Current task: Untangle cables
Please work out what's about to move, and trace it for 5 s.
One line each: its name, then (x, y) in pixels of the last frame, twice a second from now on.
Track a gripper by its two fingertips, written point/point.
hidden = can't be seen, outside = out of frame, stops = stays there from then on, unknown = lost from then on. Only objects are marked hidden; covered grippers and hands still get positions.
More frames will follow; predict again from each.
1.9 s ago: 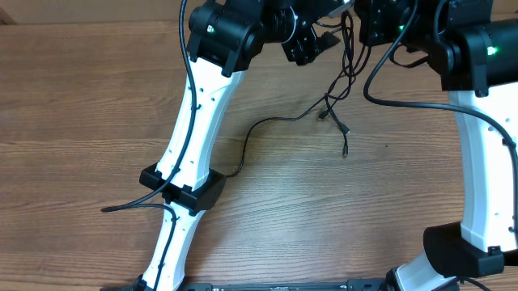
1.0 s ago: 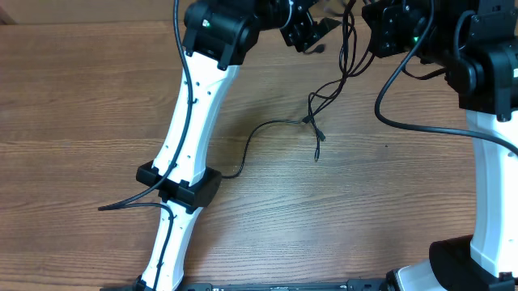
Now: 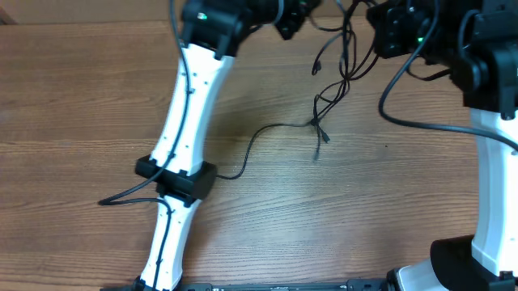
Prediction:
black cable with silver plugs: (340, 49) (271, 32) (174, 61) (206, 47) (218, 48) (232, 46) (276, 44) (313, 46) (307, 67) (316, 113) (324, 150)
black cable with slim plug: (301, 109) (271, 109) (212, 113) (227, 113) (231, 114) (239, 114) (263, 110) (279, 107) (270, 116) (277, 135) (283, 150)
black USB cable: (336, 87) (328, 65) (206, 93) (220, 85) (224, 86) (236, 77) (278, 66) (313, 75) (305, 89) (309, 100) (312, 109)
robot's left gripper: outside outside outside outside outside outside outside outside/(271, 22) outside/(270, 21) outside/(265, 13) outside/(264, 20)
robot's right gripper: (374, 14)/(374, 14) outside (424, 4)/(451, 7) (317, 52)/(339, 42) (268, 43)/(285, 24) (224, 63)/(224, 63) (327, 14)/(327, 14) (325, 11)/(325, 11) (323, 76)/(324, 76) (362, 152)/(367, 153) (343, 139)/(378, 143)

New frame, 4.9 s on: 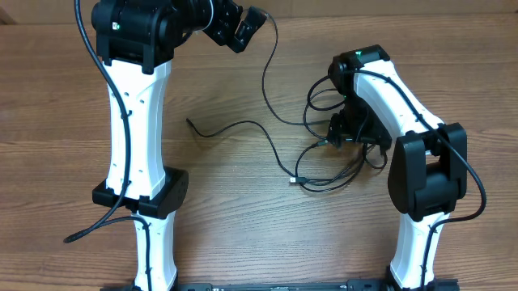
black cable with silver plugs: (324, 150) (326, 150) (327, 152) (325, 141) (327, 83) (343, 52) (338, 88) (333, 105) stops
black cable with slim plug: (283, 150) (283, 150) (283, 150) (280, 143) (272, 112) (292, 93) (294, 112) (295, 124) stops
black USB cable: (312, 109) (312, 109) (311, 110) (308, 103) (313, 66) (334, 61) (327, 83) (318, 97) (316, 99) stops
robot's left gripper: outside/(264, 20) outside/(263, 24) outside/(262, 29) (223, 0)/(262, 32) outside/(245, 24) outside/(244, 18) outside/(245, 21) outside/(245, 22) (209, 2)/(245, 27) (209, 8)/(245, 32) (209, 9)/(245, 33)
robot's right gripper: (344, 147)/(382, 152) (334, 113)/(362, 114) (328, 127)/(347, 118) (330, 133)/(330, 133) outside (343, 36)/(344, 36) (340, 50)/(340, 50) (331, 56)/(349, 53) (322, 88)/(339, 86) (349, 74)/(366, 72) (336, 105)/(349, 97)

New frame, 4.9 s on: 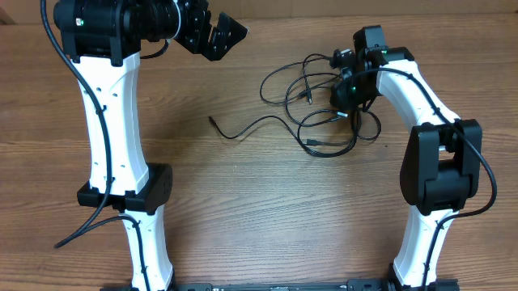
black cable with silver plugs: (332, 106) (331, 106) (331, 105) (335, 98) (346, 79) (345, 123) (344, 144) stops
black cable with slim plug: (295, 125) (295, 125) (295, 125) (300, 117) (310, 96) (324, 108) (330, 116) stops
black USB cable: (314, 99) (313, 99) (313, 99) (320, 89) (338, 64) (332, 113) (328, 139) (328, 139) (327, 138) (344, 86) (395, 38)
robot's left gripper: (209, 9)/(245, 33) (209, 9)/(245, 33) (209, 9)/(245, 33) (209, 9)/(245, 33) (211, 10)/(246, 34) (215, 12)/(250, 35) (215, 13)/(250, 37) (215, 16)/(250, 39) (215, 18)/(249, 41) stops
robot's right gripper: (335, 103)/(349, 96) (341, 101)/(351, 95) (339, 104)/(346, 100) (346, 80)/(346, 80) outside outside outside (364, 106)/(378, 110) (366, 145)/(367, 146) (370, 44)/(370, 44) outside

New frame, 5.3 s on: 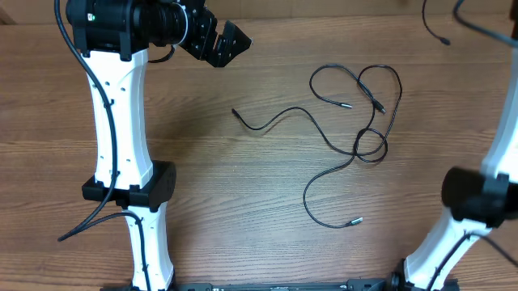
black USB cable: (433, 24) hidden hidden (503, 66) (506, 80) (508, 75) (508, 79) stops
robot's left gripper: (215, 21)/(249, 43) (217, 22)/(251, 43) (220, 14)/(255, 36) (224, 22)/(257, 40) (221, 24)/(256, 42) (221, 24)/(256, 42) (221, 24)/(256, 42) (226, 26)/(261, 44) stops
robot's right gripper: outside outside outside outside (490, 21)/(494, 48) (504, 9)/(514, 40) outside (502, 60)/outside (514, 107)/outside outside (428, 49)/(452, 77)

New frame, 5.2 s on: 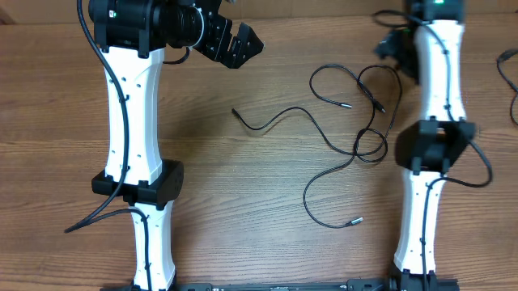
black cable with silver plugs: (344, 141) (350, 141) (356, 139) (359, 138) (338, 91) (352, 116) (355, 131) (317, 105) (288, 88) (291, 95) (291, 94)
black cable with slim plug: (332, 117) (335, 119) (338, 121) (336, 116) (376, 69) (390, 69) (393, 64) (357, 42) (334, 26) (365, 34) (410, 46)
robot's left gripper: (227, 28)/(261, 47) (227, 28)/(261, 47) (227, 28)/(261, 47) (230, 29)/(264, 49) (230, 29)/(264, 50) (231, 30)/(264, 50) (230, 30)/(264, 50) (232, 31)/(266, 51) (249, 18)/(279, 41) (301, 21)/(322, 53) (283, 33)/(305, 59)
robot's right gripper: (385, 60)/(416, 81) (381, 97)/(412, 113) (394, 98)/(413, 109) (404, 84)/(404, 84) outside outside outside outside outside outside outside

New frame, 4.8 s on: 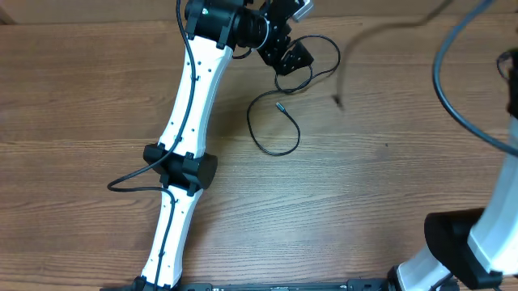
black cable with silver plugs: (291, 94) (291, 94) (291, 94) (291, 94) (291, 94) (291, 94) (291, 94) (291, 94) (289, 96) (296, 89) (309, 74)
black cable with slim plug: (384, 36) (449, 61) hidden hidden (498, 131) (512, 150) (516, 150) stops
robot's left gripper: (288, 32)/(310, 59) (279, 36)/(303, 61) (277, 42)/(302, 65) (276, 45)/(302, 65) (274, 51)/(301, 70) (274, 51)/(301, 70) (273, 47)/(301, 65) (229, 30)/(264, 30) (217, 31)/(251, 27) (216, 32)/(250, 28) (243, 24)/(269, 32)
robot's right gripper: outside outside outside outside outside outside (480, 47)/(504, 69) (322, 29)/(351, 30) (292, 58)/(305, 56) (301, 71)/(301, 71) (326, 19)/(326, 19)

